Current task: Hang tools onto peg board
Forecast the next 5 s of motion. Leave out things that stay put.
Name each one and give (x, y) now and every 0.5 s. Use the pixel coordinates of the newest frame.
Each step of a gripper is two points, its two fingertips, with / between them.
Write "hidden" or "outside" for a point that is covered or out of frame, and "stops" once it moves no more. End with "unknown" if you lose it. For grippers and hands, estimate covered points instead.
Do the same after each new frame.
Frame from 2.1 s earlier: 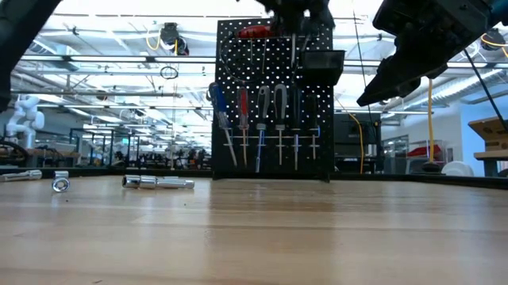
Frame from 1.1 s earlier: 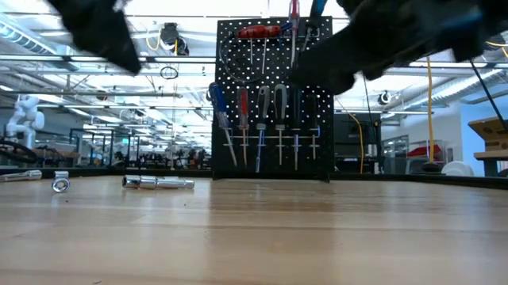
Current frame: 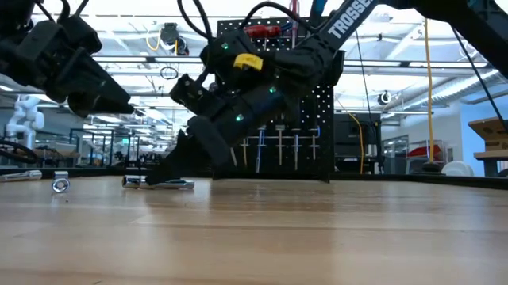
chrome socket extension bar: (167, 183) (172, 184) (175, 184) (182, 131) (189, 77) (193, 58) (195, 61) (197, 65) (200, 66) (203, 66) (209, 58)
short chrome socket: (171, 180) hidden (213, 182) (218, 183) (223, 183) (233, 185) (247, 187) (260, 189) (277, 192) (298, 195) (328, 200)
robot's left gripper: (135, 109)/(131, 99) (137, 103)/(132, 91) (138, 99)/(133, 87) (144, 46)/(130, 24) (156, 73)/(156, 47) (168, 76)/(169, 47) (188, 67)/(189, 37) (190, 69)/(191, 45) (193, 66)/(193, 57) (194, 65)/(195, 56) (204, 58)/(204, 50)
robot's right gripper: (147, 181)/(152, 177) (175, 209)/(176, 204) (177, 212)/(178, 210) (171, 128)/(171, 128) (185, 56)/(187, 55) (187, 61)/(188, 60) (190, 67)/(191, 66) (190, 67)/(191, 66) (192, 70)/(194, 69) (257, 55)/(254, 58) (354, 118)/(325, 126)

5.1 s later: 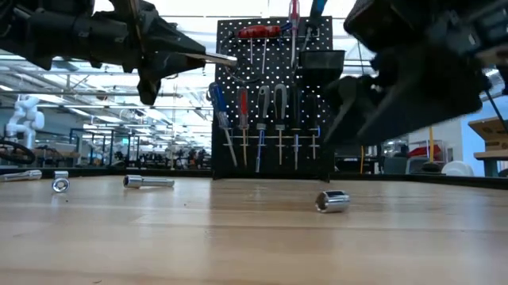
chrome socket extension bar: (210, 57) (212, 56) hidden (306, 23) hidden hidden hidden hidden hidden hidden hidden
short chrome socket: (333, 201) (345, 203) hidden hidden hidden hidden hidden hidden (352, 205) stops
robot's left gripper: (205, 58)/(204, 50) (206, 58)/(206, 51) (249, 20)/(251, 15) (299, 19)/(302, 17) (312, 51)/(315, 50) (307, 50)/(320, 47) (292, 4)/outside (238, 1)/outside (224, 63)/(230, 42) (226, 56)/(231, 36) (227, 54)/(232, 33)
robot's right gripper: (359, 136)/(330, 141) (360, 250)/(339, 242) (347, 254)/(340, 250) (346, 253)/(339, 250) (347, 254)/(339, 250) (347, 255)/(339, 250) (350, 256)/(341, 252) (353, 254)/(333, 244) (367, 256)/(341, 244) (405, 274)/(373, 258) (390, 263)/(381, 258)

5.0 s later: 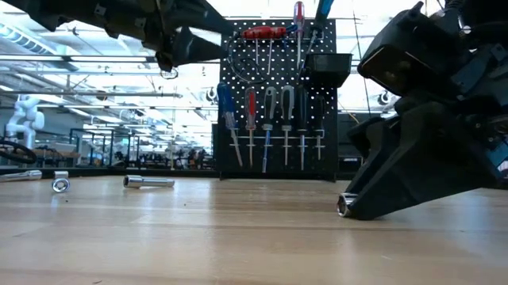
short chrome socket: (354, 205) hidden hidden hidden hidden hidden (326, 150) hidden hidden hidden hidden
robot's left gripper: (228, 52)/(232, 30) outside outside outside/(312, 20) (314, 7)/(312, 17) (312, 10)/(310, 17) (309, 17)/(308, 21) (297, 34)/(298, 34) (304, 27)/(304, 27) (299, 51)/(301, 51) (297, 59)/(299, 57)
robot's right gripper: (389, 258)/(381, 253) (313, 39)/(309, 45) outside/(300, 6) (305, 2)/(301, 11) (307, 5)/(302, 14) (307, 2)/(300, 20) (328, 15)/(317, 43) (403, 58)/(381, 93) (368, 153)/(374, 156) (381, 197)/(391, 195) (378, 187)/(380, 188)

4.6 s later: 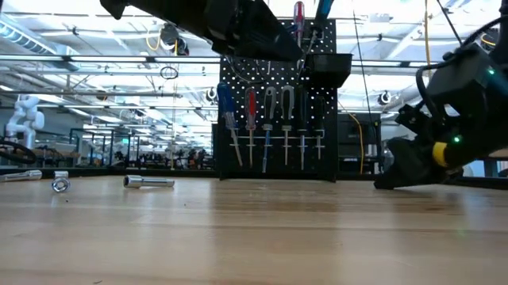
robot's left gripper: (298, 53)/(300, 52) (302, 50)/(303, 47) (320, 36)/(319, 39) (327, 11)/(325, 18) outside outside/(364, 10) outside/(363, 21) (357, 7)/(359, 14) (354, 21)/(355, 28) outside outside
robot's right gripper: (384, 198)/(390, 197) (369, 177)/(371, 178) (333, 58)/(331, 64) (334, 33)/(332, 41) (335, 19)/(332, 27) (337, 6)/(334, 15) (337, 10)/(334, 18) (333, 7)/(329, 16) outside/(316, 29) (359, 24)/(346, 67) (370, 128)/(372, 138)

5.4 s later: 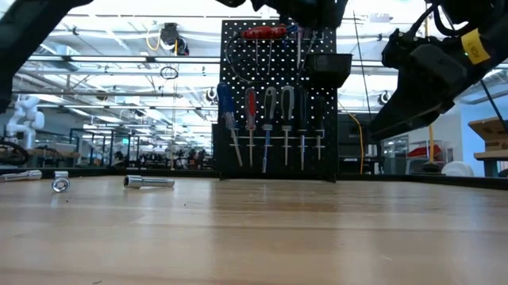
chrome socket extension bar: (148, 182) (148, 182) (148, 182) (148, 182) (148, 182) (148, 182) (147, 182) (166, 176) (218, 146) (254, 71) hidden
robot's left gripper: (335, 16)/(340, 16) (327, 30)/(334, 30) (328, 9)/(339, 9) outside (144, 34)/(141, 25) (165, 46)/(164, 40) (168, 52)/(167, 46) (171, 48)/(169, 43) (173, 31)/(165, 24) (204, 32)/(205, 20) (252, 25)/(253, 7)
robot's right gripper: (368, 131)/(371, 139) (368, 131)/(371, 140) (370, 131)/(372, 141) (339, 96)/(341, 117) (270, 79)/(266, 99) (157, 137)/(161, 137) (156, 203)/(161, 201) (172, 216)/(172, 216) (241, 151)/(241, 151) (276, 64)/(276, 64) outside/(290, 1)

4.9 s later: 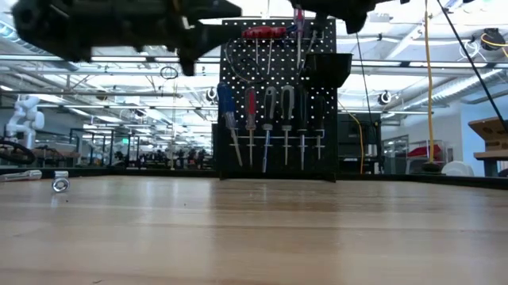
robot's left gripper: (239, 27)/(238, 9) outside outside outside outside (300, 11)/(301, 7) outside (331, 29)/(334, 28) (328, 39)/(333, 36) (329, 33)/(340, 28) (303, 12)/(309, 7)
robot's right gripper: (293, 4)/(293, 5) outside outside outside outside/(288, 2) (348, 33)/(348, 41) (367, 73)/(367, 75) stops

